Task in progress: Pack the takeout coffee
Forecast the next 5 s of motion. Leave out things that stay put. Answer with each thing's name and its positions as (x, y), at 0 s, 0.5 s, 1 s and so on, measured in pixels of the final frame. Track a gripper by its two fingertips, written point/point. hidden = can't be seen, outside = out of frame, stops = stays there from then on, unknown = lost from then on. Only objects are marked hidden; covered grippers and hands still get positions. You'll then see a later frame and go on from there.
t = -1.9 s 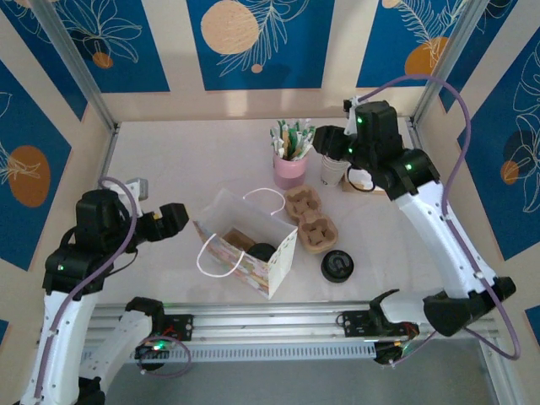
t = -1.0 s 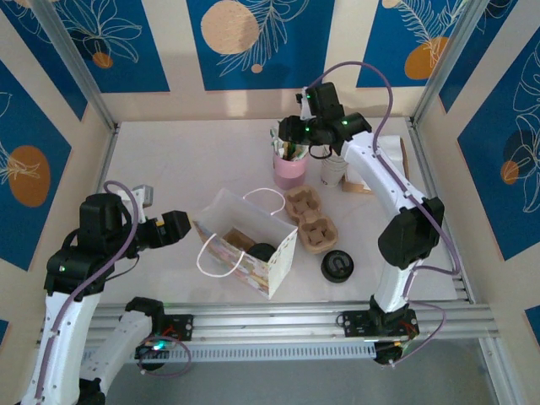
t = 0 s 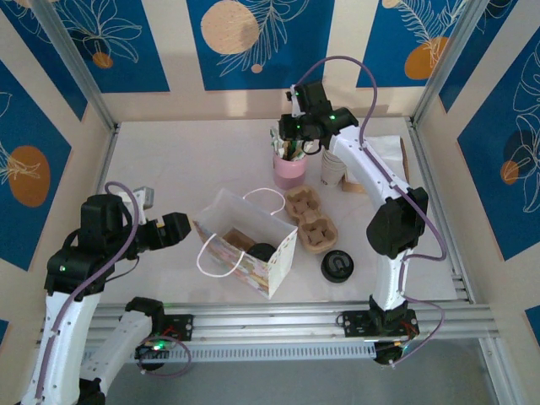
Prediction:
brown wrapped straw: (286, 152) (286, 152) (286, 153) (286, 153) (288, 151) (296, 139) (275, 159) (250, 196) (235, 225) (233, 236) (234, 242)
robot's left gripper: (166, 227)/(189, 220) (166, 227)/(190, 221) (167, 226)/(190, 220) (167, 226)/(190, 220) (167, 226)/(190, 220) (168, 223)/(191, 216) (175, 214)/(195, 207) stops
robot's right gripper: (283, 128)/(288, 128) (286, 128)/(288, 128) (279, 130)/(289, 129) (282, 132)/(286, 132) (285, 125)/(286, 125) (307, 101)/(308, 101) (315, 115)/(316, 115) (261, 171)/(262, 171) (230, 194)/(230, 193) (225, 199)/(225, 199) (221, 202)/(228, 197)

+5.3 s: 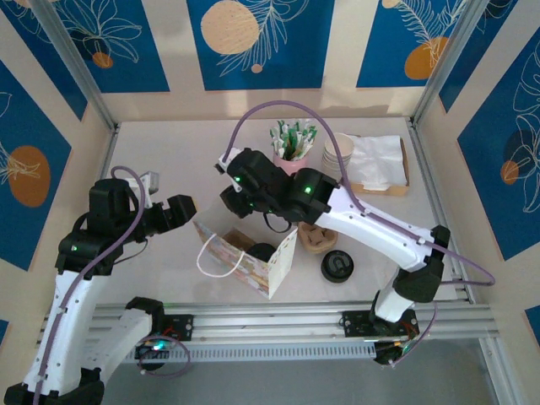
white paper napkin: (375, 162) (375, 162) (375, 162) (375, 162) (375, 162) (375, 162) (375, 162) (375, 163) (381, 150) (391, 129) (323, 145)
robot's left gripper: (176, 213)/(196, 204) (176, 213)/(196, 205) (175, 215)/(195, 206) (172, 221)/(194, 213) (171, 224)/(192, 216) (171, 224)/(192, 216) (171, 224)/(192, 216) (171, 224)/(192, 216) (171, 222)/(192, 214) (172, 217)/(193, 210) (178, 213)/(196, 206)
robot's right gripper: (228, 194)/(235, 188) (327, 143)/(342, 143) (377, 160)/(391, 167) (374, 160)/(388, 167) (372, 163)/(384, 169) (373, 168)/(382, 171) (374, 166)/(383, 170) (374, 172)/(379, 174) (387, 151)/(387, 151) (394, 132)/(395, 132) (325, 157)/(326, 157)

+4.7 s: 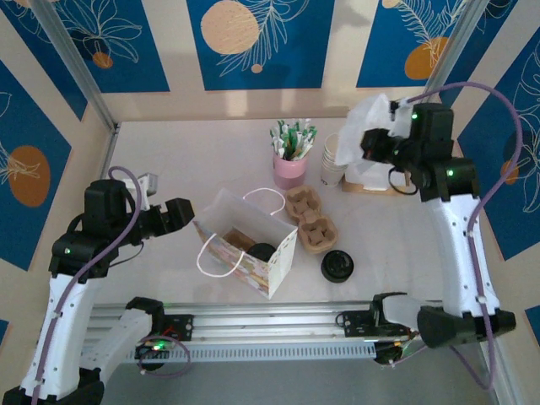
white paper napkin: (371, 132) (290, 154) (240, 189) (232, 203) (234, 211) (237, 220) (238, 223) (240, 225) (242, 233) (244, 240) (244, 242)
robot's left gripper: (173, 215)/(194, 208) (181, 215)/(198, 208) (187, 220)/(205, 214) (191, 221)/(209, 215) (191, 221)/(209, 216) (192, 222)/(210, 216) (191, 221)/(210, 216) (187, 218)/(206, 213) (184, 216)/(203, 211) (180, 216)/(200, 210) (169, 208)/(196, 203)
robot's right gripper: (365, 138)/(366, 138) (298, 167)/(298, 167) (257, 199)/(258, 198) (249, 221)/(250, 220) (254, 234)/(254, 234) (252, 236)/(262, 227) (267, 201)/(288, 190) (264, 200)/(266, 199) (259, 220)/(260, 220) (258, 225)/(260, 223) (254, 212)/(273, 198)

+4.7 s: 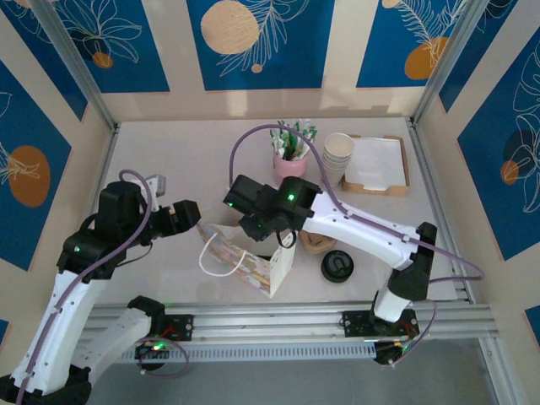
robot's left gripper: (178, 215)/(199, 209) (165, 202)/(195, 199) (138, 193)/(174, 189) (133, 200)/(168, 193) (119, 222)/(150, 210) (121, 223)/(151, 211) (130, 207)/(161, 200) (143, 198)/(174, 195) (154, 200)/(184, 198) (156, 192)/(185, 192) (156, 193)/(186, 193)
robot's right gripper: (254, 226)/(263, 218) (269, 205)/(292, 188) (335, 173)/(371, 172) (352, 194)/(384, 197) (351, 196)/(380, 200) (347, 197)/(377, 197) (342, 194)/(371, 190) (338, 195)/(367, 190) (334, 194)/(361, 189) (336, 191)/(363, 188) (340, 188)/(367, 187)

